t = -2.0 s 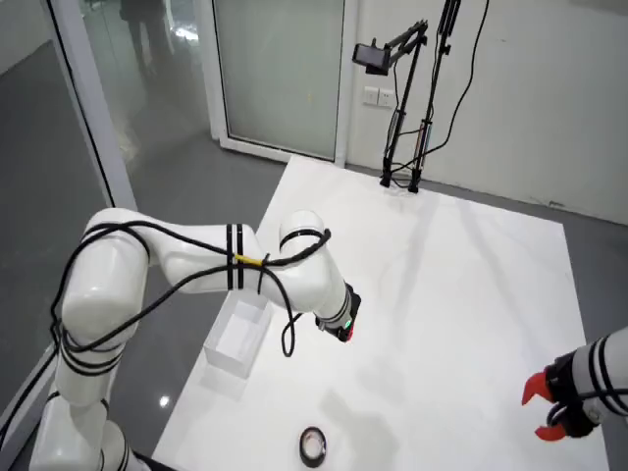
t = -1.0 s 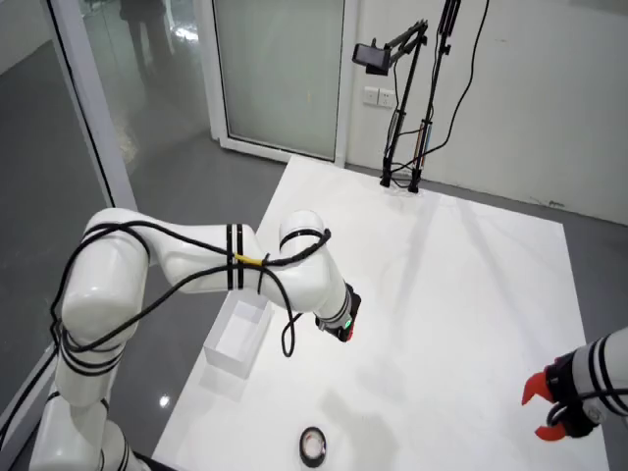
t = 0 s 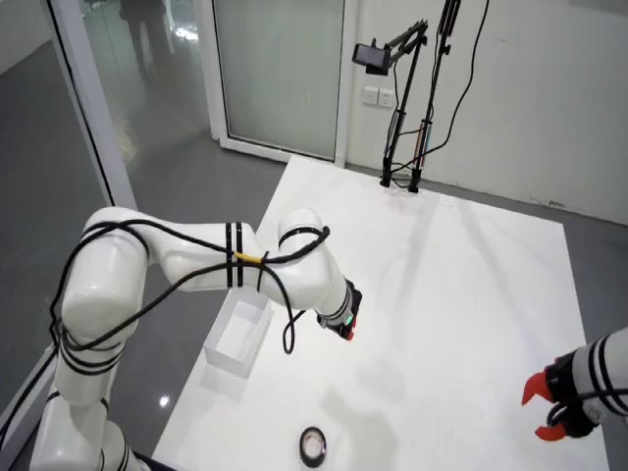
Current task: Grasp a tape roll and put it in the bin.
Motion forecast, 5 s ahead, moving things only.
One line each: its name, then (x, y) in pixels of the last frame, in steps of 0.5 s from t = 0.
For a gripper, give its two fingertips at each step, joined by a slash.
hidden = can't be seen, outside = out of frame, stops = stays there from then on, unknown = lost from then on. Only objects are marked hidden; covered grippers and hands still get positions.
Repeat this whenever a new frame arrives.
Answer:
gripper: (353, 327)/(349, 338) (346, 336)/(337, 369) (334, 383)/(328, 418) (319, 414)/(317, 449) (309, 412)/(309, 445) (310, 408)/(311, 440) (317, 408)/(319, 441) (318, 412)/(320, 445) (320, 412)/(322, 443) (317, 411)/(319, 443) (310, 411)/(312, 443)

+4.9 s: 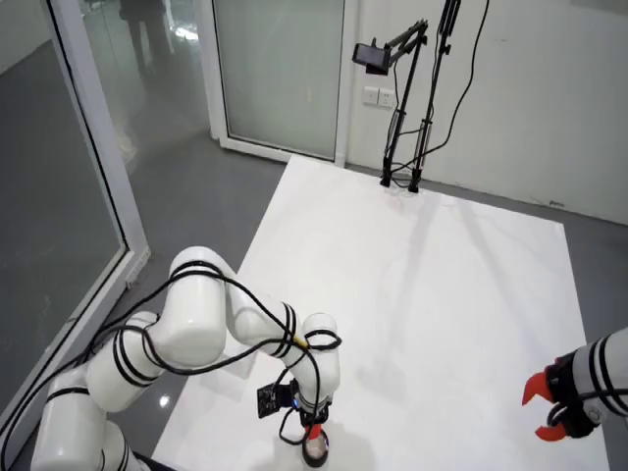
black tape roll: (315, 446) (315, 446) (315, 446) (315, 446) (315, 446) (316, 441) (313, 424) (302, 396) (277, 351) (249, 316) (230, 296)
gripper: (311, 411)/(313, 443) (309, 411)/(311, 443) (314, 412)/(316, 444) (316, 417)/(318, 450) (316, 417)/(318, 449) (316, 432)/(316, 435) (317, 427)/(317, 428) (304, 386)/(304, 387) (278, 337)/(278, 337) (247, 293)/(247, 294) (231, 283)/(231, 283)

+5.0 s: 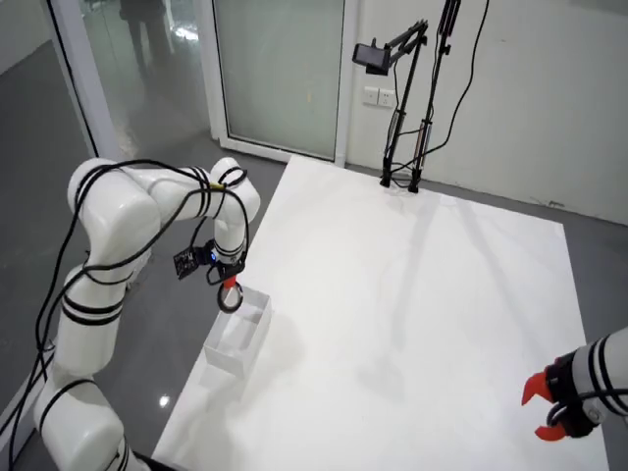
black tape roll: (230, 296) (234, 302) (239, 311) (237, 313) (237, 316) (237, 315) (240, 323) stops
gripper: (231, 283)/(231, 283) (235, 290)/(235, 290) (241, 291)/(243, 307) (245, 302)/(245, 304) (255, 303)/(255, 303) (281, 318)/(281, 318) (328, 355)/(328, 358) (356, 403)/(356, 405) (367, 429)/(367, 429) (360, 394)/(360, 395) (328, 327)/(328, 327)

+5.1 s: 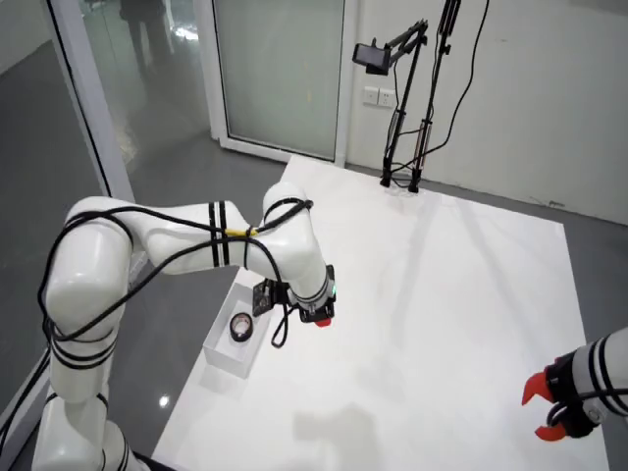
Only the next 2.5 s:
gripper: (323, 321)/(323, 321) (319, 331)/(319, 332) (323, 360)/(323, 360) (317, 336)/(317, 336) (313, 322)/(313, 322) (319, 346)/(319, 346)

